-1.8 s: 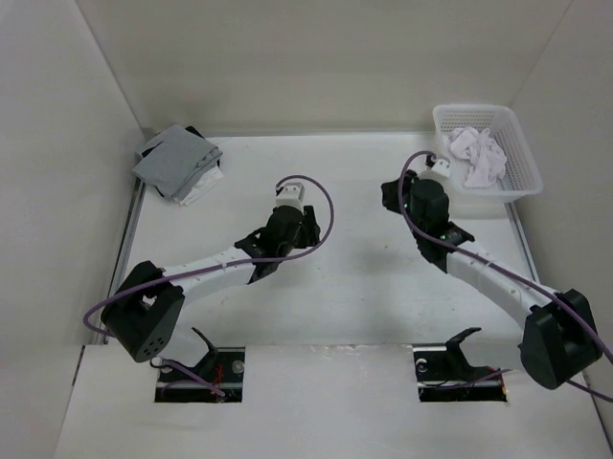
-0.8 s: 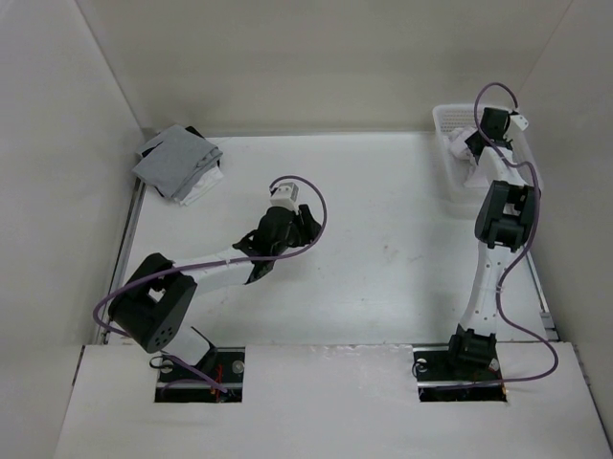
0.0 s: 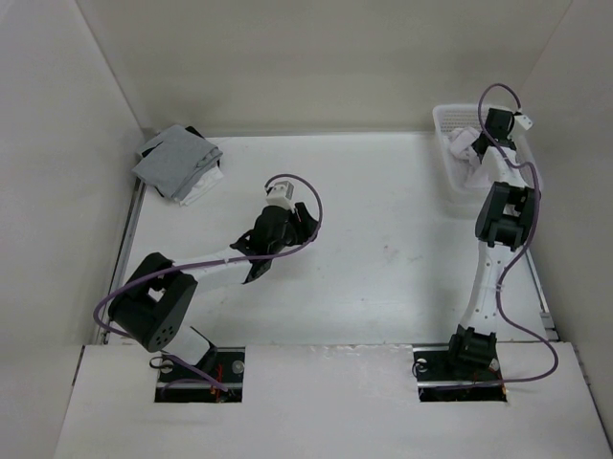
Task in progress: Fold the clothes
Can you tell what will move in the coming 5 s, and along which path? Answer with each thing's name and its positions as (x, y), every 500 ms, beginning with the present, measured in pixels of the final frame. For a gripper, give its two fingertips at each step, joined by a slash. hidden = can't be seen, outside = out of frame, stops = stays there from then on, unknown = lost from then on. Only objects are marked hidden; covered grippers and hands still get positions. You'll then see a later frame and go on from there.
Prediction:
white tank top: (477, 156) (476, 128) (420, 166) (355, 204) (324, 220) (324, 220) (324, 220) (324, 220) (322, 223) (314, 231) (307, 238)
robot's left gripper: (305, 224)/(319, 223) (304, 226)/(318, 225) (284, 208)/(297, 205) (261, 230)/(274, 224) (306, 259)/(313, 260) (352, 264)/(360, 268) (350, 268)/(357, 273) (351, 270)/(356, 273) (349, 272)/(353, 274) (293, 230)/(296, 230) (241, 272)/(243, 270)
robot's right gripper: (486, 150)/(486, 150) (506, 85)/(506, 85) (484, 6)/(484, 6) (333, 122)/(333, 122) (367, 157)/(367, 157) (410, 247)/(413, 250) (413, 252)/(417, 256) (408, 253)/(413, 258) (402, 256)/(407, 261) (353, 277)/(363, 280) (346, 287)/(354, 289)

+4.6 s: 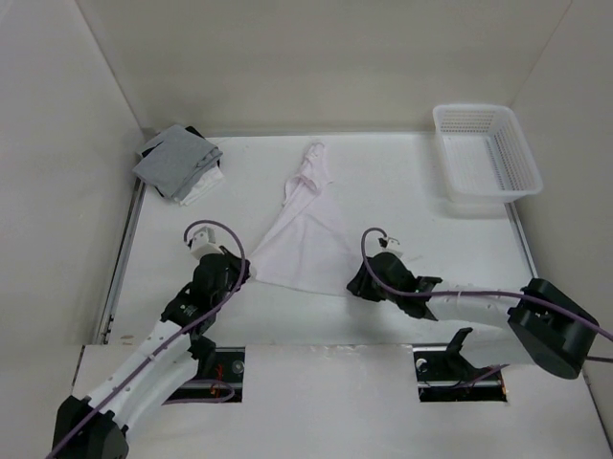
white tank top: (307, 237) (306, 239) (306, 240) (306, 239) (308, 227) (312, 227) (313, 207) (311, 180) (309, 198) (311, 230) (313, 214)
robot's left gripper: (245, 262)/(248, 260) (243, 270)/(245, 269) (244, 266)/(247, 265) (245, 263)/(247, 261) (240, 229)/(242, 228) (161, 143)/(162, 143) (209, 124)/(211, 121) (184, 64)/(185, 62) (221, 215)/(223, 213) (229, 265)/(231, 264) (239, 197)/(241, 195)
robot's right gripper: (348, 286)/(354, 287) (351, 291)/(359, 293) (344, 290)/(351, 293) (352, 292)/(355, 293) (362, 264)/(362, 264) (463, 156)/(463, 156) (411, 107)/(411, 107) (422, 31)/(422, 31) (384, 223)/(384, 223) (363, 311)/(363, 311) (382, 211)/(382, 211)

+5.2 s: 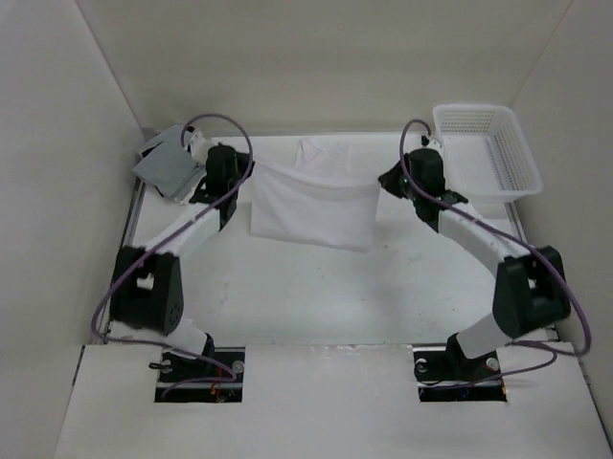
white tank top: (314, 199) (318, 189) (320, 183) (320, 183) (320, 184) (321, 188) (313, 226) (309, 246) (309, 246) (308, 247) (310, 251)
robot's left gripper: (246, 157)/(248, 155) (248, 153)/(256, 144) (249, 213)/(256, 204) (258, 209)/(260, 206) (257, 209)/(259, 206) (254, 205)/(255, 203) (215, 172)/(216, 171) (251, 193)/(253, 191) (246, 189)/(248, 187) (235, 223)/(236, 221) (229, 255)/(231, 252)
robot's right gripper: (381, 177)/(381, 177) (376, 144)/(385, 151) (370, 216)/(374, 218) (369, 219)/(375, 223) (369, 221)/(373, 224) (379, 215)/(379, 215) (415, 205)/(415, 205) (376, 205)/(376, 205) (378, 194)/(378, 194) (374, 244)/(374, 244) (373, 280)/(373, 280)

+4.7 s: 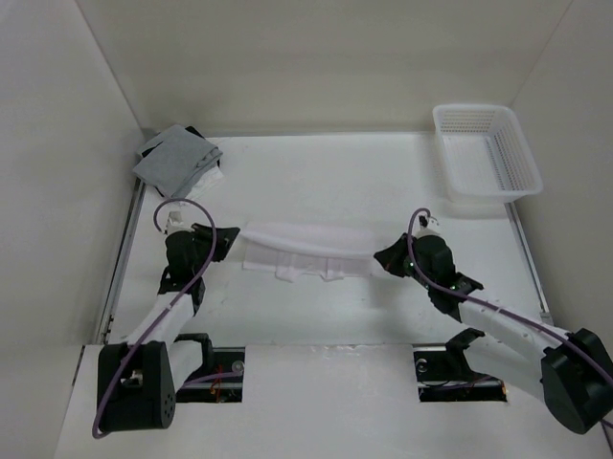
white tank top: (308, 250) (311, 252) (313, 255) (316, 258) (329, 259) (323, 258) (317, 261) (317, 260) stops
robot's left gripper: (236, 230)/(237, 228) (227, 260)/(230, 255) (264, 244)/(268, 241) (283, 242)/(288, 239) (297, 241)/(303, 239) (272, 232)/(277, 229) (267, 236)/(273, 231) (305, 260)/(310, 259) (295, 276)/(301, 274) (271, 239)/(283, 235) (267, 240)/(271, 239)
robot's right gripper: (375, 253)/(375, 253) (371, 283)/(375, 284) (368, 270)/(377, 275) (367, 261)/(367, 261) (395, 243)/(395, 243) (309, 243)/(309, 243) (308, 253)/(309, 252) (326, 245)/(326, 245) (321, 231)/(321, 231) (343, 210)/(348, 212) (389, 218)/(389, 218)

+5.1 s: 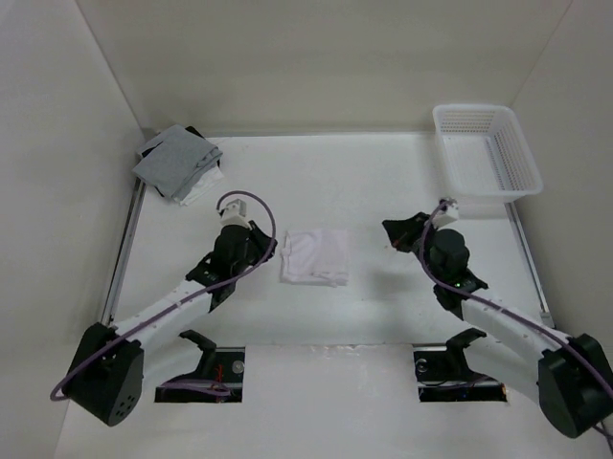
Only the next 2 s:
robot's left gripper: (272, 241)/(275, 240) (305, 240)/(307, 239) (295, 230)/(297, 229) (277, 215)/(284, 211) (256, 245)/(271, 239)
robot's right gripper: (383, 221)/(383, 221) (328, 250)/(328, 250) (331, 271)/(331, 271) (332, 254)/(340, 254) (387, 216)/(402, 222)

